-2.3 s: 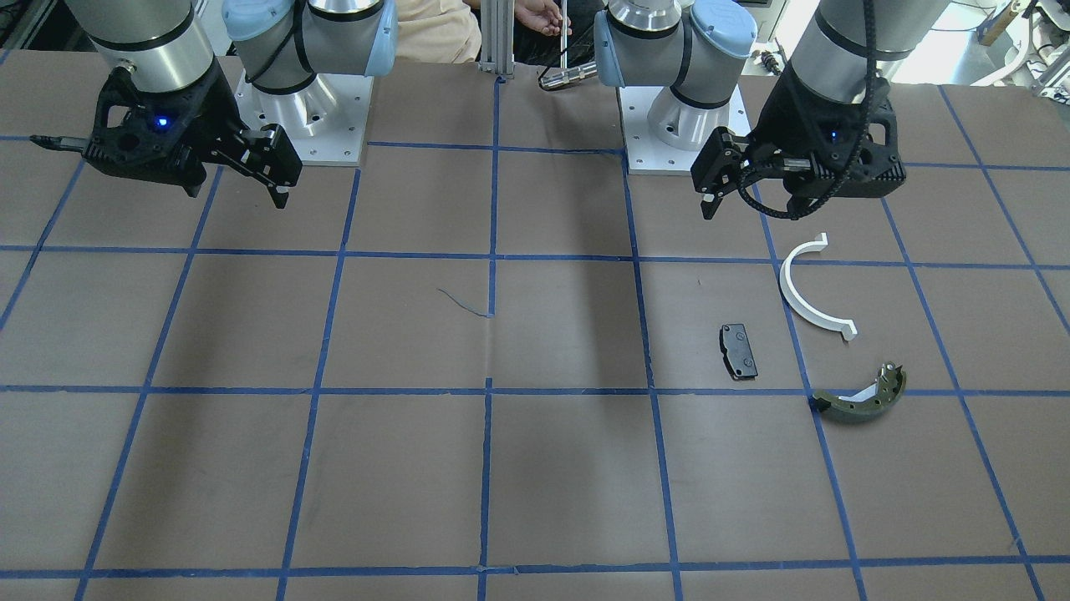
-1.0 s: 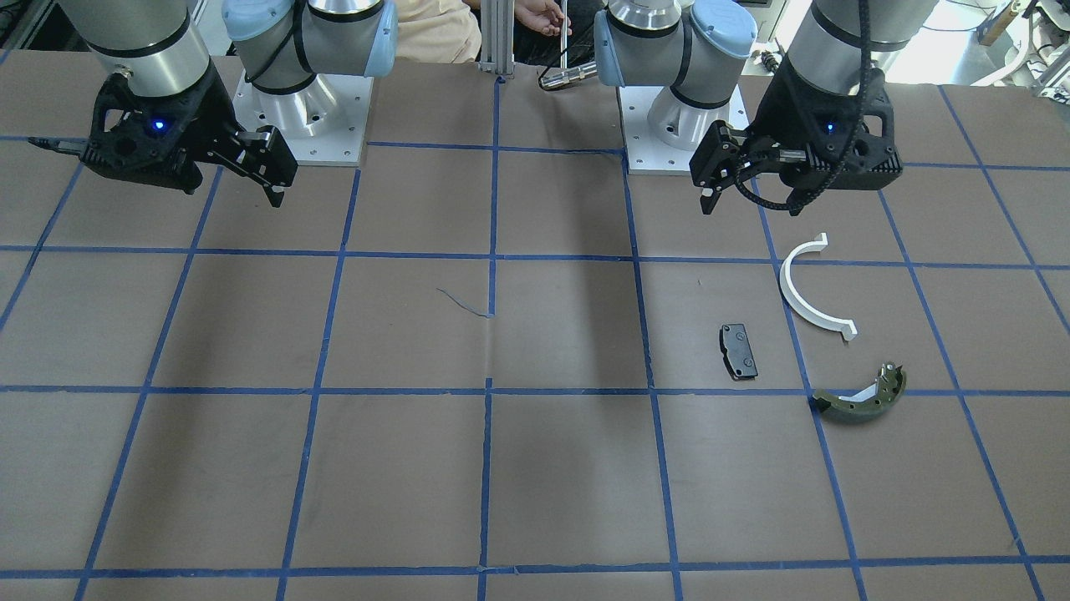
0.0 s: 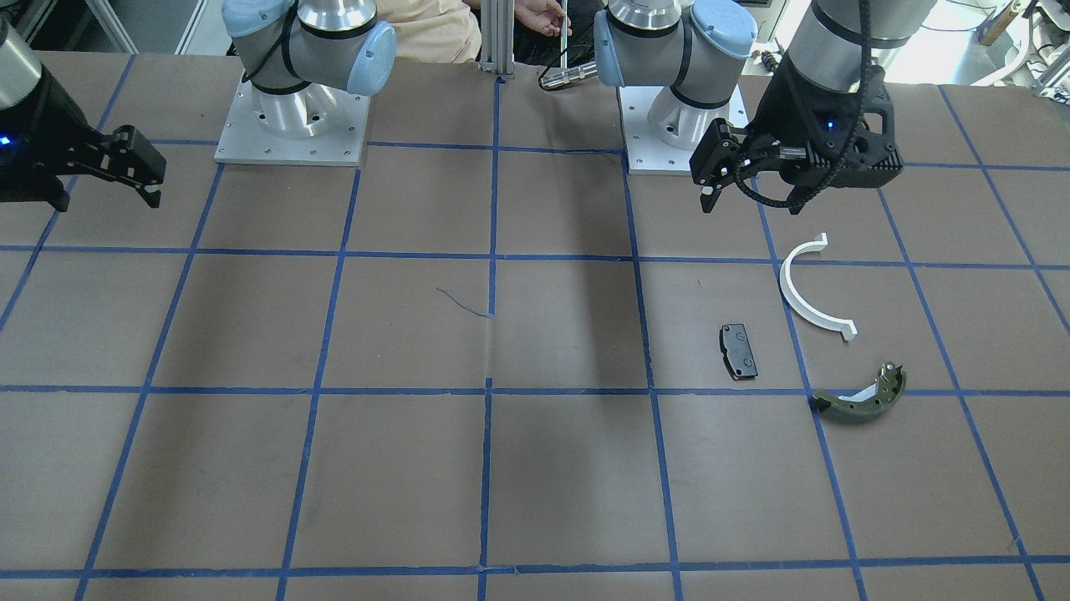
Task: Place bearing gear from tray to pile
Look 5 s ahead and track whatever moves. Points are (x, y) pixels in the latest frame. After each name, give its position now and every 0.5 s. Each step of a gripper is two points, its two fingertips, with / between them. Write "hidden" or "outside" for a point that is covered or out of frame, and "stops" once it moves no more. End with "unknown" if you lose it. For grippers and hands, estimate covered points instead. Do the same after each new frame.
robot's right gripper: (154, 203)/(68, 206) (66, 204)/outside outside outside outside outside outside outside outside outside outside

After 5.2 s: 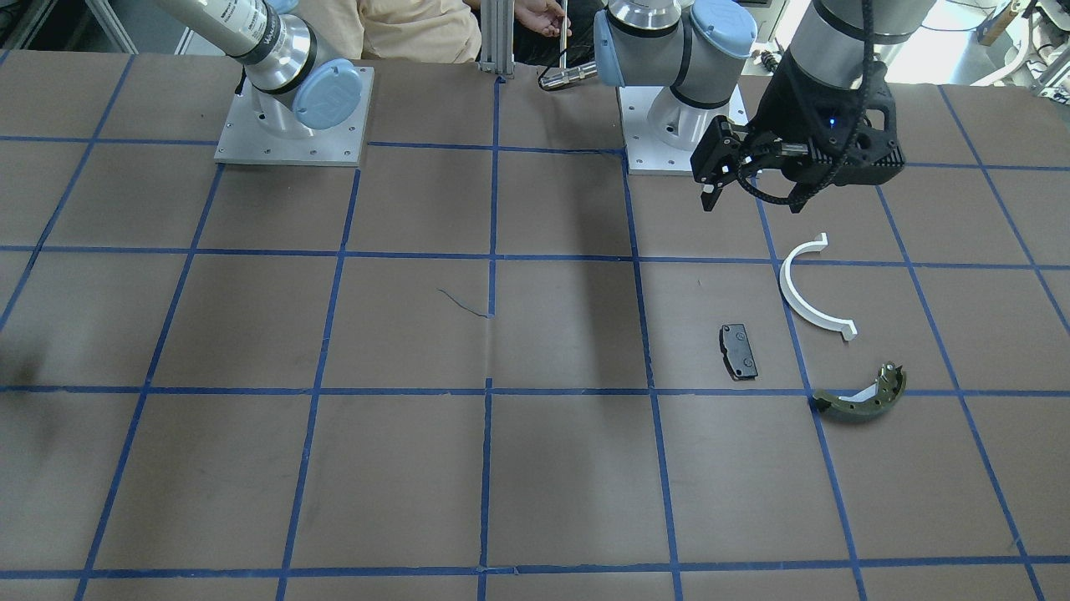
robot's left gripper: (787, 208)/(708, 206) (787, 208)/(708, 206) (788, 208)/(709, 207) (788, 208)/(709, 206) (787, 213)/(708, 208) (787, 212)/(708, 207) (788, 210)/(708, 206) (786, 217)/(707, 213) (711, 271)/(643, 264) (603, 329)/(543, 327) (570, 343)/(513, 343)
robot's right gripper: outside outside (73, 321)/(54, 331) (230, 324)/(211, 330) (408, 329)/(390, 332) (505, 335)/(489, 337) (542, 338)/(523, 341) (552, 339)/(504, 349) (480, 331)/(417, 351) (342, 329)/(273, 357) (191, 326)/(119, 359)

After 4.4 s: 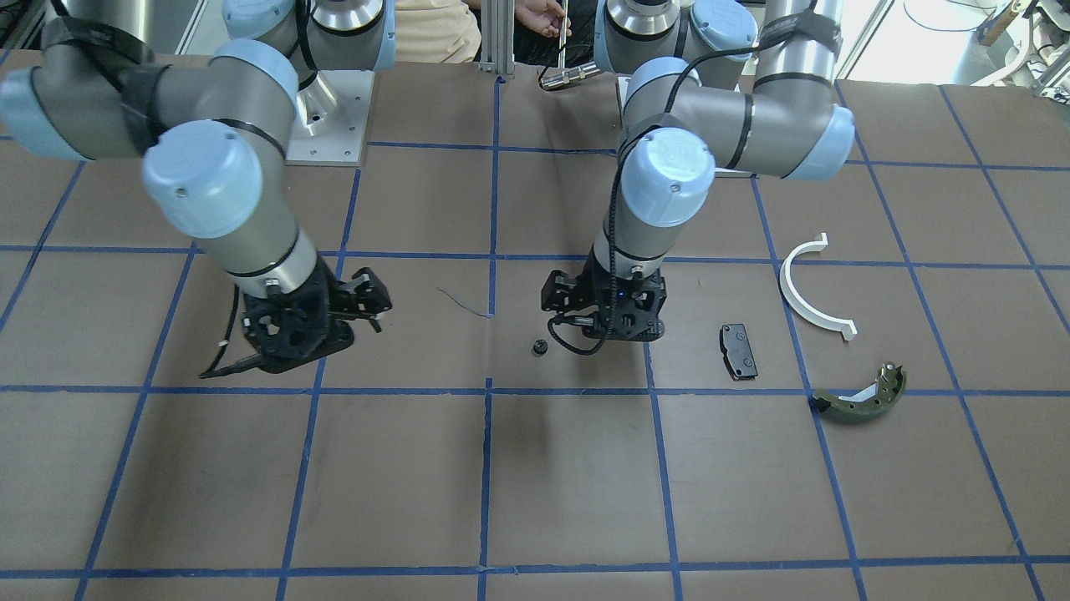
small black bearing gear: (538, 347) hidden hidden hidden hidden hidden hidden hidden hidden hidden (762, 336)
robot's left gripper: (626, 321)/(564, 318) (571, 342)/(514, 341) (567, 347)/(511, 346) (557, 351)/(520, 351) (547, 356)/(529, 356) (594, 366)/(574, 365) (711, 359)/(691, 357) (780, 343)/(762, 340) (775, 341)/(757, 338) (793, 342)/(746, 334) (814, 334)/(757, 324)
robot's right gripper: (380, 328)/(313, 354) (226, 329)/(155, 361) (78, 307)/(4, 344) outside outside outside outside outside outside outside outside

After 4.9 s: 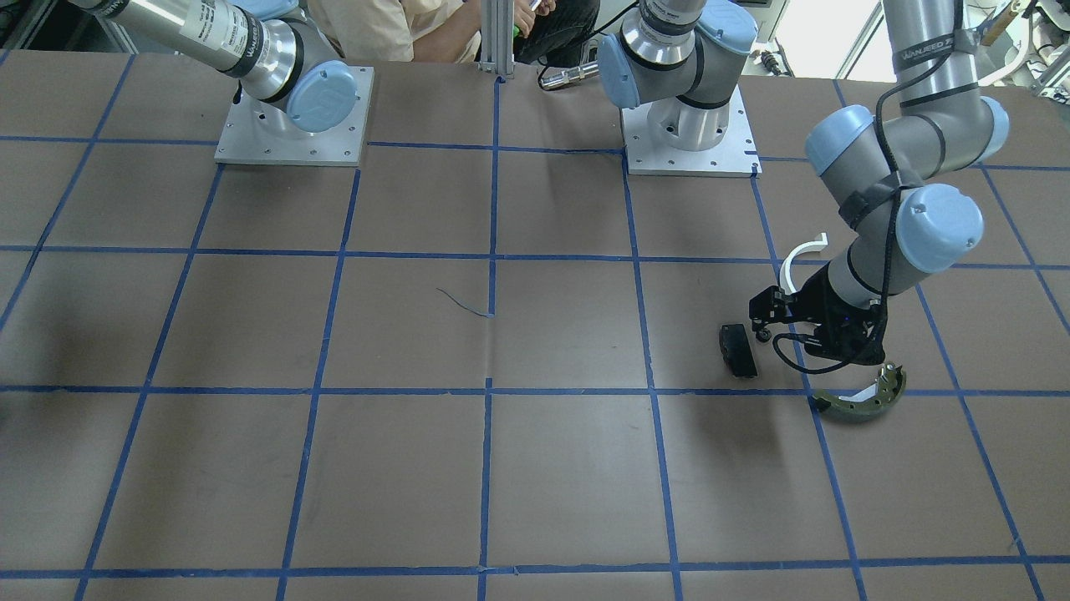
robot's left gripper: (811, 337)/(755, 327) (810, 293)/(742, 286) (747, 233)/(668, 224) (762, 217)/(680, 214) (766, 218)/(683, 215) (768, 217)/(686, 214) (769, 217)/(686, 214) (769, 217)/(686, 214) (768, 217)/(686, 214) (767, 220)/(684, 217) (761, 236)/(680, 233)
robot's right gripper: outside outside outside outside (121, 335)/(103, 343) (258, 318)/(241, 324) (376, 317)/(360, 320) (466, 324)/(450, 326) (517, 326)/(502, 328) (534, 324)/(507, 328) (527, 334)/(466, 342)

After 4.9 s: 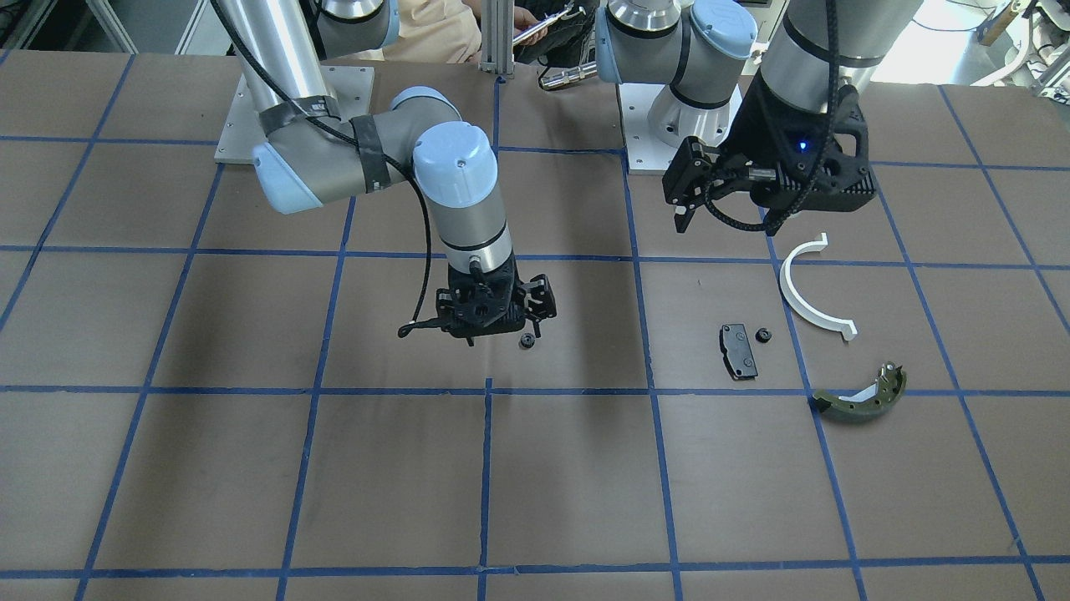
robot's left gripper: (763, 230)/(682, 227) (712, 284)/(638, 285) (613, 336)/(549, 338) (566, 341)/(511, 341) (558, 343)/(507, 341) (543, 345)/(525, 345) (594, 345)/(576, 345) (724, 341)/(706, 340) (773, 346)/(756, 345) (773, 352)/(756, 351) (773, 359)/(756, 357)
robot's right gripper: (534, 332)/(476, 340) (439, 328)/(372, 334) (356, 293)/(284, 298) (325, 232)/(251, 237) (304, 196)/(227, 197) (300, 193)/(223, 194) (297, 196)/(219, 194) (285, 201)/(206, 196) (295, 204)/(218, 200) stops

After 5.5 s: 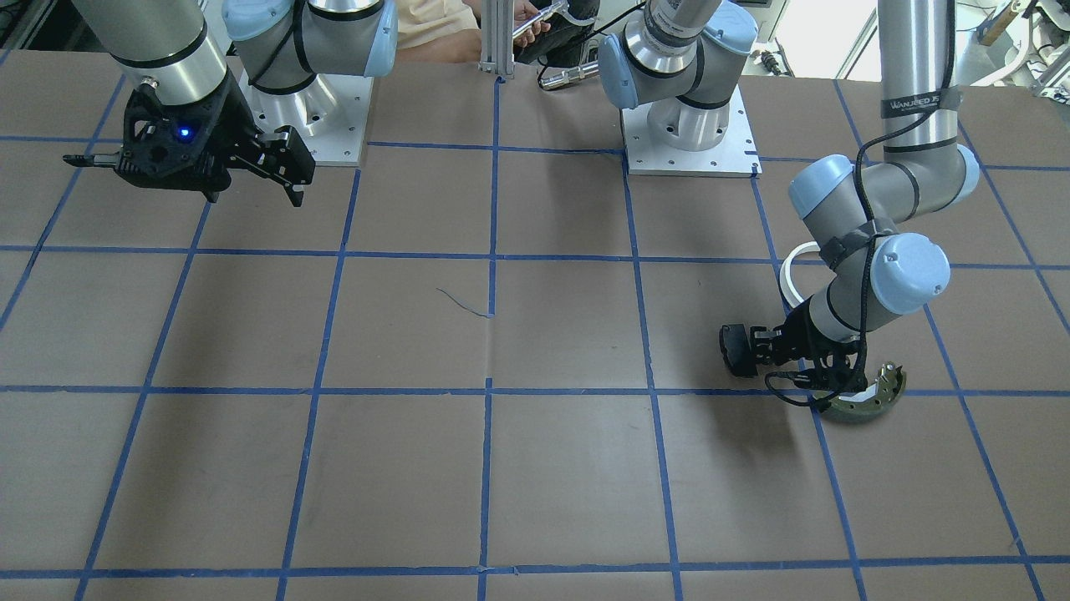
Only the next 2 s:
robot's left gripper: (774, 360)/(756, 359) (814, 363)/(759, 359) (834, 340)/(772, 335) (820, 272)/(745, 267) (761, 229)/(681, 222)

